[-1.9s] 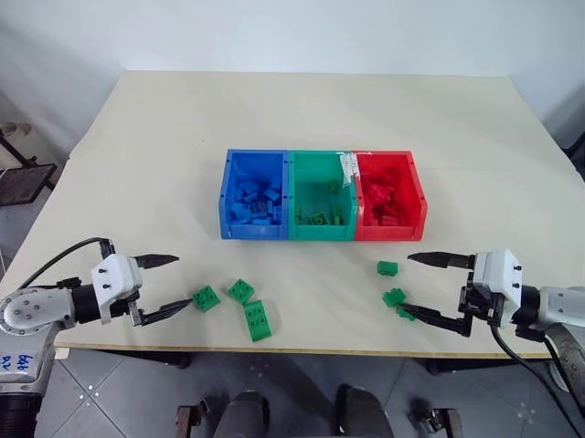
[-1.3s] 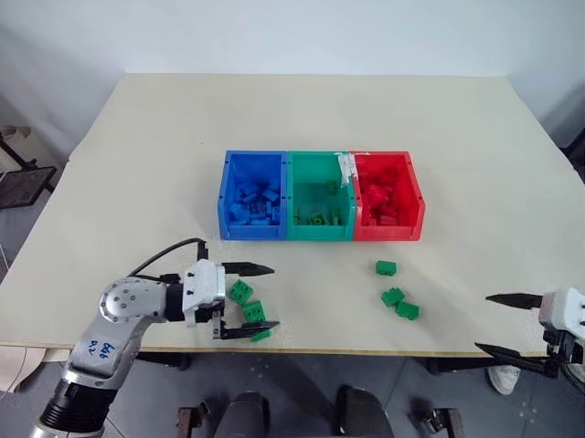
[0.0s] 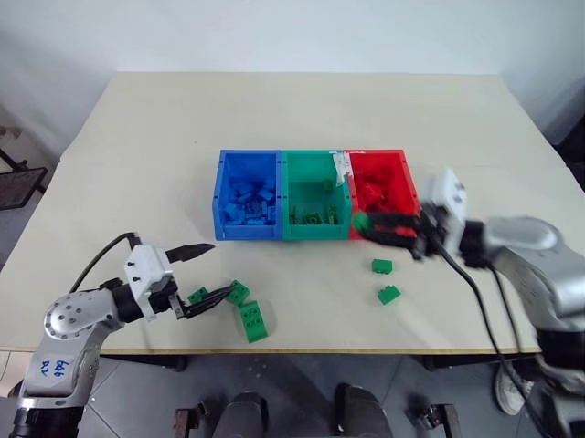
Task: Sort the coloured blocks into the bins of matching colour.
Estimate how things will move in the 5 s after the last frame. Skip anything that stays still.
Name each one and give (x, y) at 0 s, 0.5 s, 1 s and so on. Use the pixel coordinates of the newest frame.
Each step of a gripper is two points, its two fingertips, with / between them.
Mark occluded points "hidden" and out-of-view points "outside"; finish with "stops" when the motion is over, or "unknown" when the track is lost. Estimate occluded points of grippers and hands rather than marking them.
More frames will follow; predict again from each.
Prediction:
small green block: (362, 222) (316, 196) (317, 197) (316, 197) (313, 197) (309, 197) (316, 195) stops
small green block: (382, 266) (380, 266) (383, 266) (383, 266) (366, 259) (331, 224) (306, 205) (297, 197) stops
small green block: (388, 295) (387, 294) (390, 295) (390, 295) (387, 294) (385, 294) (388, 296) (391, 297) (390, 296) (392, 294) (337, 197)
left gripper: (216, 245)/(235, 287) (198, 244)/(223, 282) (241, 245)/(255, 290) (244, 257)/(253, 304) (233, 252)/(245, 299) (211, 242)/(231, 285) (214, 239)/(236, 282) (240, 251)/(255, 295) (258, 265)/(265, 312) (261, 272)/(267, 320) (216, 256)/(236, 296)
right gripper: (363, 215)/(359, 233) (324, 165)/(309, 189) (410, 230)/(396, 274) (397, 240)/(385, 278) (369, 244)/(363, 269) (338, 213)/(331, 232) (354, 176)/(336, 208) (389, 209)/(378, 251) (401, 259)/(398, 302) (386, 283)/(387, 302) (340, 192)/(331, 205)

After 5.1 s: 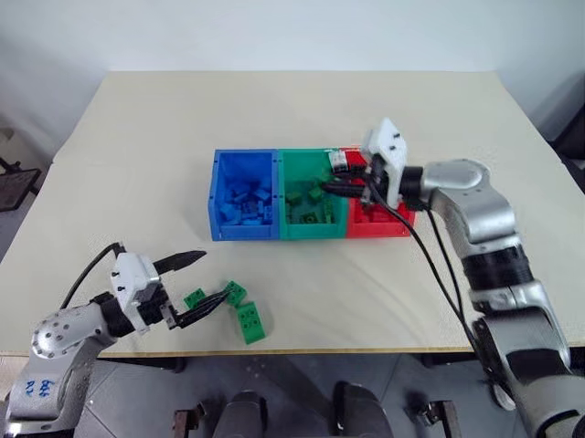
small green block: (317, 193) (319, 193) (316, 193) (319, 193) (325, 193) (331, 194) hidden hidden hidden hidden hidden
small green block: (293, 198) (295, 197) (293, 197) (296, 197) (302, 196) (307, 196) hidden (292, 197) (300, 196) stops
small green block: (326, 178) (310, 207) (308, 207) (310, 207) (316, 207) (321, 208) (318, 208) (305, 209) (312, 209) stops
long green block: (250, 322) (251, 323) (250, 323) (252, 322) (273, 305) (320, 265) (336, 172) (316, 193) (323, 193) stops
square green block: (197, 301) (199, 301) (197, 302) (200, 301) (205, 299) (209, 296) (207, 297) (197, 303) (202, 299) (200, 302) hidden
left gripper: (207, 253)/(230, 291) (171, 244)/(200, 279) (159, 259)/(171, 302) (249, 289)/(233, 337) (283, 289)/(263, 326) (313, 254)/(312, 278) (325, 171)/(336, 189) (270, 173)/(290, 214) (143, 255)/(162, 291) (216, 260)/(234, 295) (233, 273)/(246, 296)
right gripper: (331, 173)/(320, 186) (344, 167)/(331, 208) (369, 261)/(369, 308) (383, 276)/(383, 325) (396, 280)/(390, 327) (423, 262)/(405, 302) (461, 244)/(425, 273) (419, 222)/(392, 263) (346, 247)/(343, 297) (367, 258)/(363, 305) (376, 263)/(370, 310)

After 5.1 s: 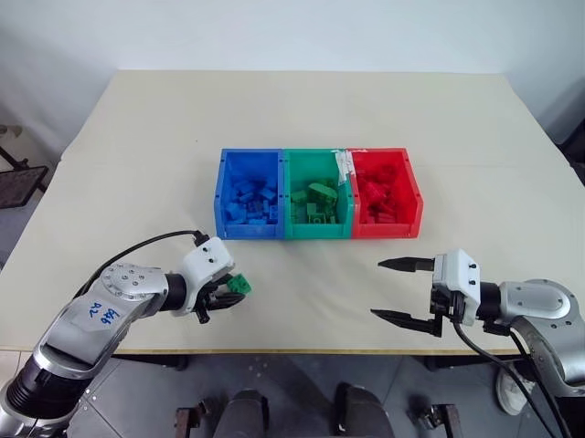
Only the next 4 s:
square green block: (239, 286) (284, 193) (300, 183) (299, 201) (298, 211) (294, 210) (294, 210) (303, 210) (292, 211)
square green block: hidden (207, 297) (205, 298) (201, 300) (199, 299) (196, 295) (217, 273) (311, 180) (317, 206)
left gripper: (234, 276)/(246, 296) (278, 188)/(292, 207) (231, 200)/(251, 224) (154, 248)/(178, 277) (119, 290)/(142, 322) (164, 286)/(178, 310) (213, 263)/(224, 282) (305, 171)/(318, 190) (295, 162)/(312, 202)
right gripper: (378, 264)/(370, 310) (433, 235)/(404, 270) (407, 237)/(385, 274) (362, 240)/(353, 286) (339, 244)/(338, 294) (360, 257)/(356, 304) (384, 263)/(374, 305) (440, 246)/(404, 275) (433, 237)/(398, 271)

